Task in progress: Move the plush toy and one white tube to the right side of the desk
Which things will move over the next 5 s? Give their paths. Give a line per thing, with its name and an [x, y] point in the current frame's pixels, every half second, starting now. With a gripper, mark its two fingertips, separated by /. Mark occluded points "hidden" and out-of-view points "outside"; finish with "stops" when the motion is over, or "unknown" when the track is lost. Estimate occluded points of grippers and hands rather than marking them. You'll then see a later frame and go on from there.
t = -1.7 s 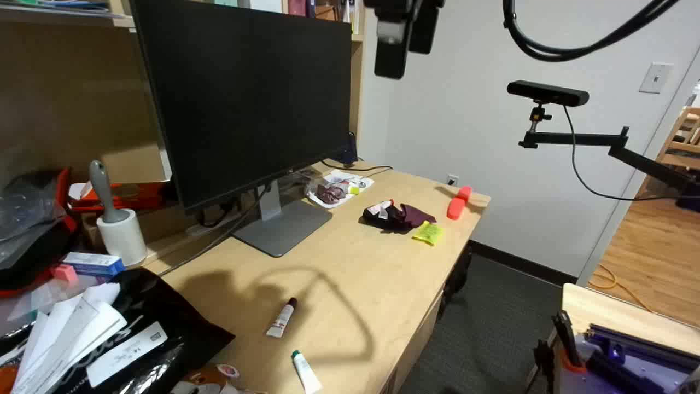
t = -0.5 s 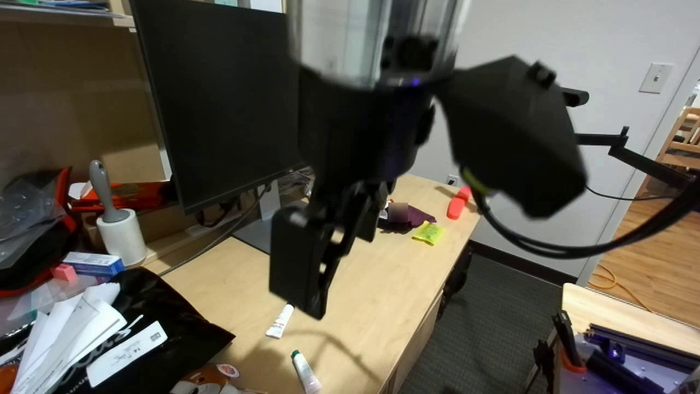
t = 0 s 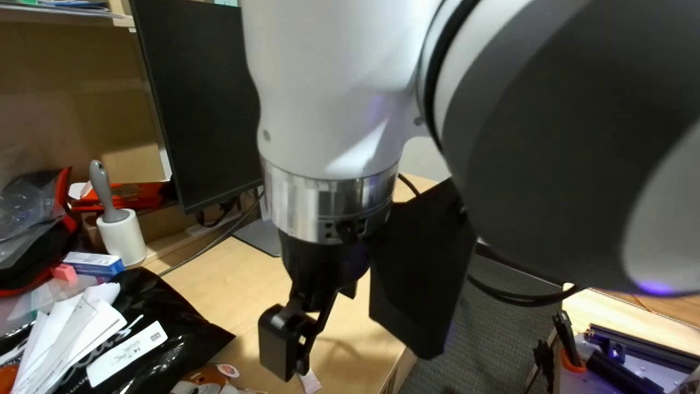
gripper: [345, 294]/[300, 361] [346, 312]/[306, 374] [345, 315]/[303, 374] [345, 315]/[303, 374] outside outside outside [255, 389]/outside outside [242, 376]/outside [233, 359]/outside

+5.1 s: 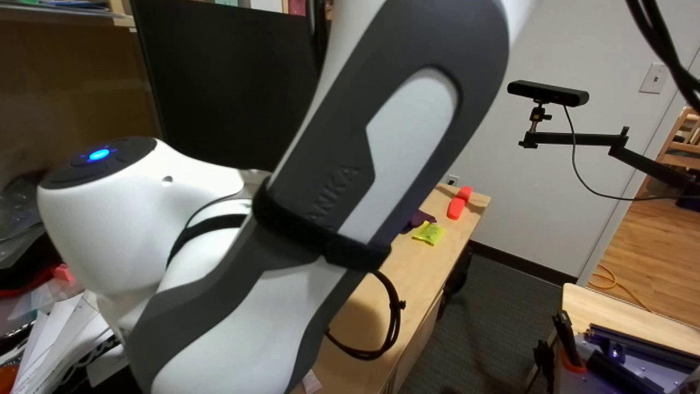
brown and white plush toy: hidden hidden hidden hidden [287, 308] [314, 294] [323, 320] [343, 253] [366, 209] [374, 195] [382, 193]
gripper: [234, 361]/outside [235, 383]/outside outside [225, 361]/[217, 368] [295, 288]/[288, 290] [312, 288]/[305, 290] [323, 311]/[316, 315] [346, 250]/[340, 253] [371, 202]/[365, 204] [374, 196]/[369, 198] [388, 194]/[383, 196]

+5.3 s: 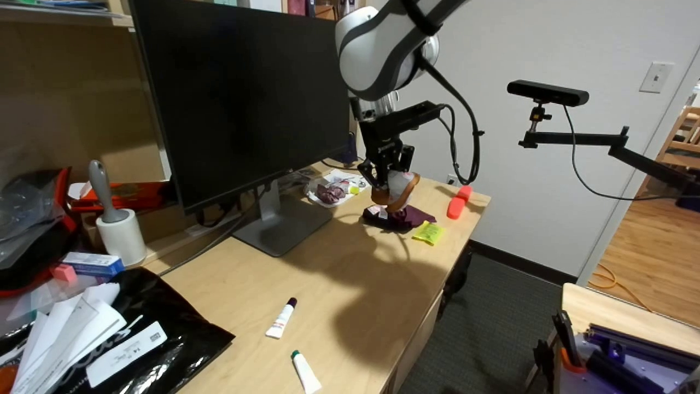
brown and white plush toy: [395, 190] [391, 216] [389, 216] [386, 220] [382, 228] [386, 228] [386, 230] [386, 230] [386, 230] [386, 230] hidden
gripper: [398, 193]/[393, 195] [393, 220]/[388, 221] [390, 222]/[386, 223] [391, 215]/[376, 221] [385, 205]/[358, 214] [379, 167]/[349, 172] [364, 147]/[325, 150] [386, 183]/[346, 202] [388, 194]/[349, 214] [379, 286]/[328, 303] [362, 370]/[302, 376]

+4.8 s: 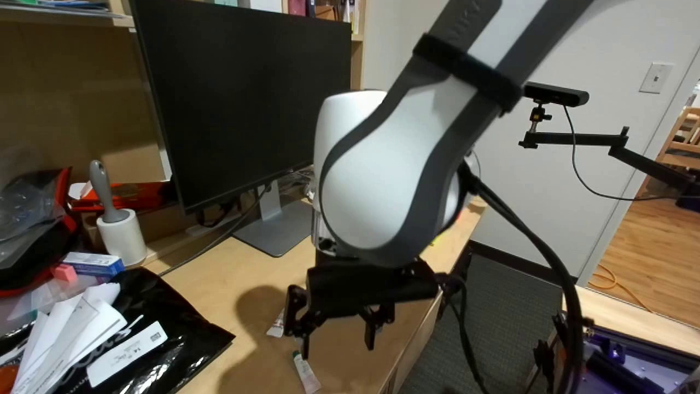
white tube with green cap: [306, 372] [306, 372] [306, 372] [306, 372] [306, 372] [306, 372] [306, 372] [300, 372] [308, 324] [344, 255] [373, 235]
gripper: [367, 344]/[309, 352] [360, 384]/outside [335, 370]/[279, 387] [317, 344]/[262, 355] [323, 349]/[271, 361] [320, 351]/[267, 363] [310, 354]/[280, 361] [298, 351]/[291, 352] [309, 307]/[303, 307] [348, 244]/[342, 243] [380, 210]/[375, 209]

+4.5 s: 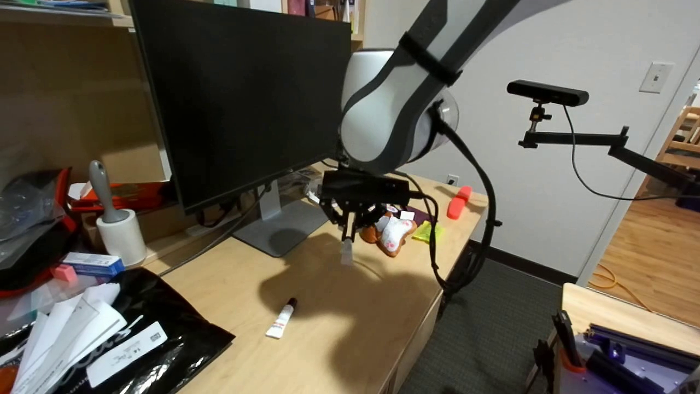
brown and white plush toy: [386, 230] [386, 230] [386, 230] [386, 228] [385, 228] [385, 228] [383, 229] [380, 228] [374, 229] stops
white tube with green cap: [347, 251] [375, 234] [403, 218] [424, 220] [427, 229] [422, 240] [418, 248] stops
gripper: [350, 240]/[345, 239] [382, 209]/[377, 208] [408, 207]/[403, 207] [430, 217]/[425, 217] [434, 218]/[430, 218] [430, 237]/[425, 236] [425, 241]/[421, 239] [428, 239]/[416, 235] [429, 228]/[401, 217] [448, 219]/[408, 209] [437, 232]/[386, 231]

